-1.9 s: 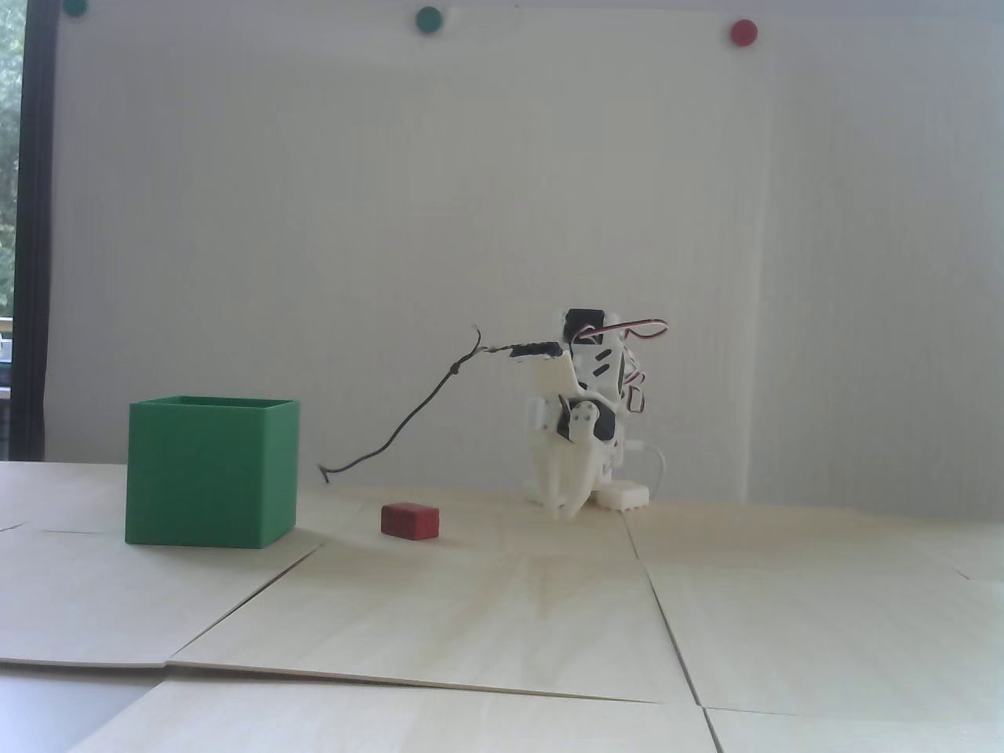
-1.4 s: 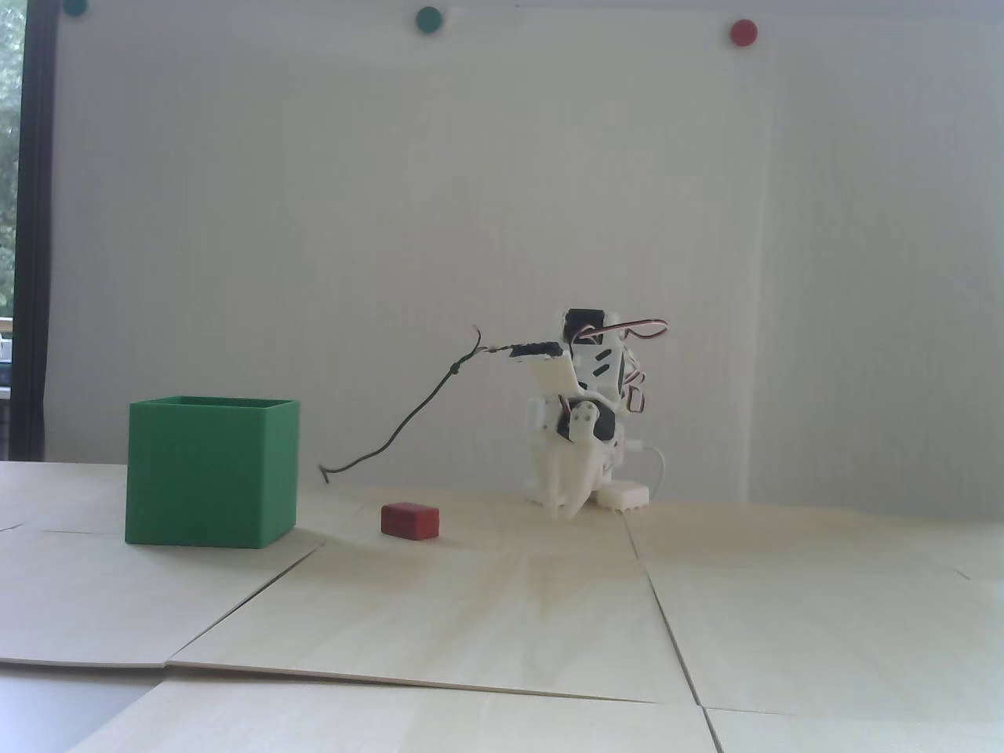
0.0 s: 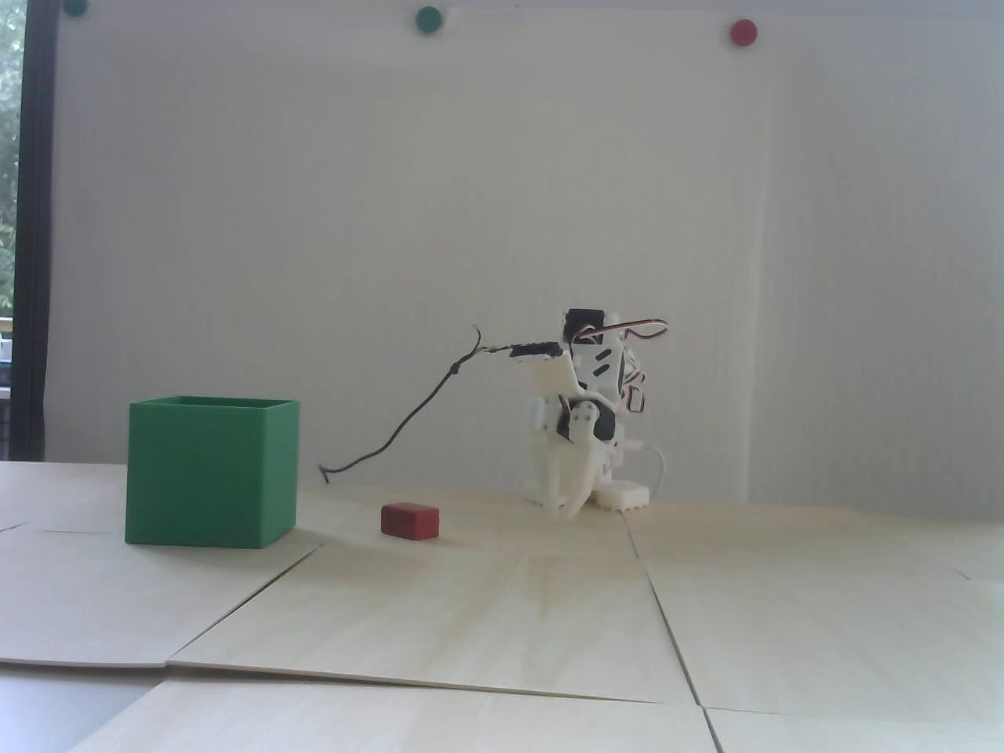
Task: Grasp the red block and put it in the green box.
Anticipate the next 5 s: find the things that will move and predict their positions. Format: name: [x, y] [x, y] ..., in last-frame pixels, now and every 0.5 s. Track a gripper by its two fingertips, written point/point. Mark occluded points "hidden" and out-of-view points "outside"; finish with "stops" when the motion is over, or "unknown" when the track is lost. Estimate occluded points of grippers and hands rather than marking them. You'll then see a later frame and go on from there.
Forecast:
gripper: [557, 505]/[557, 505] [557, 505]/[557, 505] [557, 505]/[557, 505] [559, 508]/[559, 508] [554, 489]/[559, 489] [496, 470]/[515, 472] [439, 462]/[453, 464] [463, 479]/[480, 481] [438, 485]/[454, 488] [409, 505]/[424, 508] [385, 494]/[398, 496]

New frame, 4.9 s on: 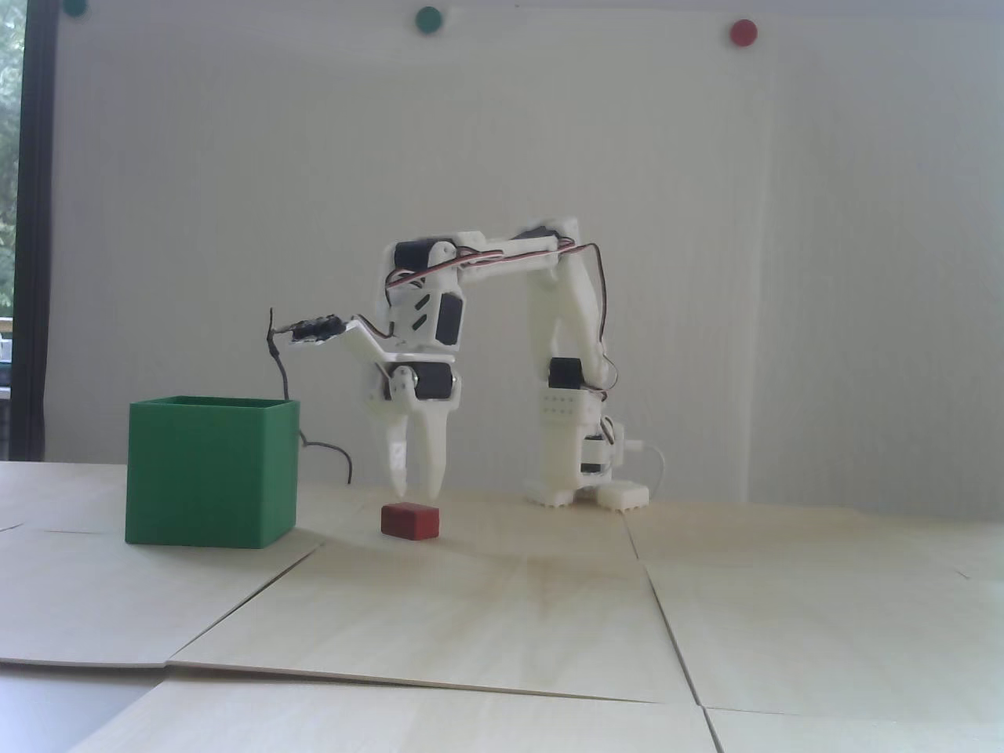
gripper: [389, 495]/[403, 497] [366, 490]/[377, 493] [379, 493]/[394, 496] [379, 493]/[394, 496] [379, 493]/[399, 497] [375, 493]/[394, 496] [367, 491]/[385, 495] [366, 491]/[387, 495] [366, 491]/[387, 495] [366, 491]/[395, 497] [375, 522]/[404, 530]

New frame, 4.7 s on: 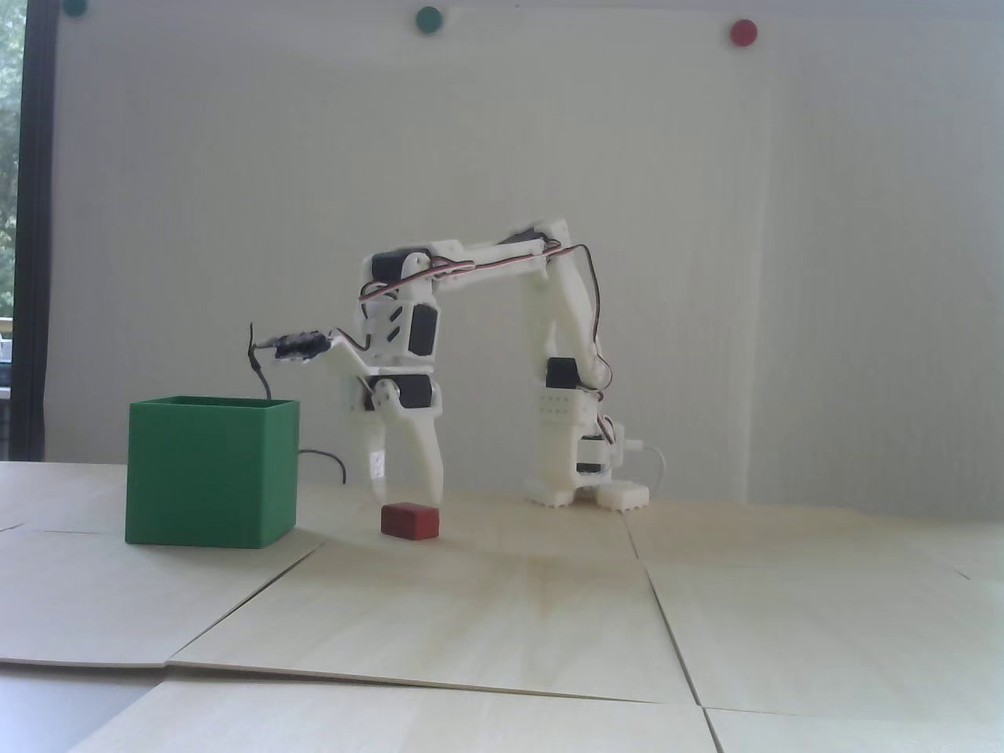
red block: [409, 521] [409, 521] [406, 520] [398, 508] [381, 478] [364, 445] [349, 408] [325, 368] [289, 342] [276, 348] [259, 360]
gripper: [369, 503]/[398, 509] [378, 530]/[406, 538] [376, 534]/[404, 542] [375, 534]/[390, 538] [352, 487]/[366, 490] [318, 430]/[329, 432] [316, 413]/[326, 414] [317, 348]/[327, 347] [253, 331]/[260, 329] [256, 327]/[268, 325] [240, 364]/[250, 363]

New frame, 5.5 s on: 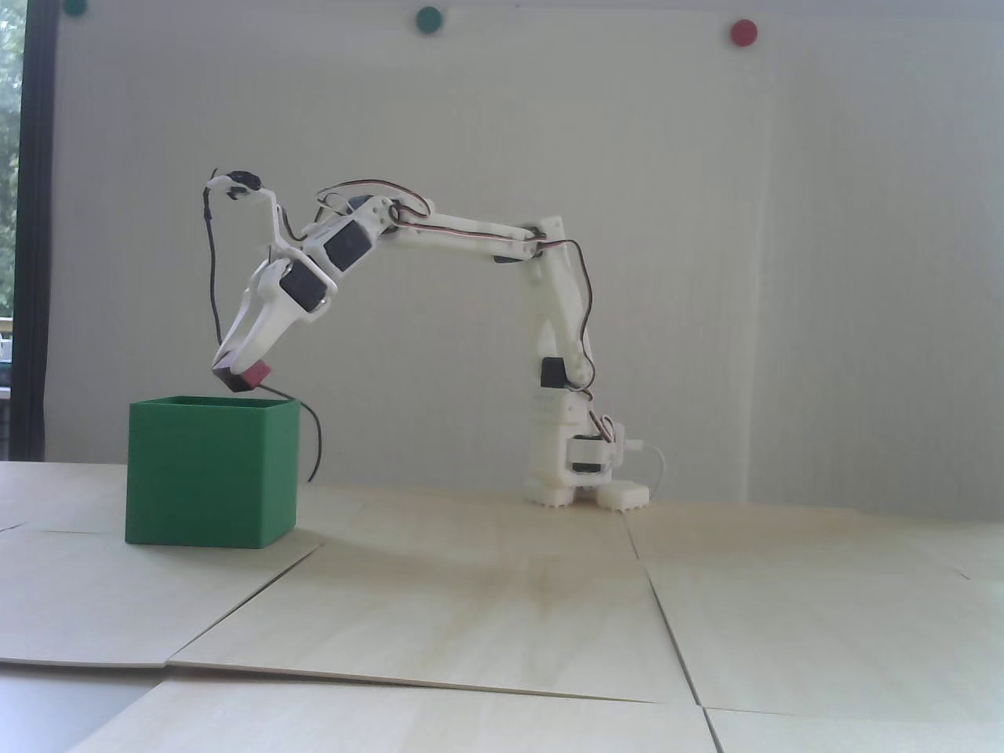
gripper: [210, 356]/[217, 354] [210, 356]/[218, 354] [349, 268]/[373, 264] [500, 394]/[501, 394] [533, 506]/[533, 506] [549, 506]/[549, 506] stops

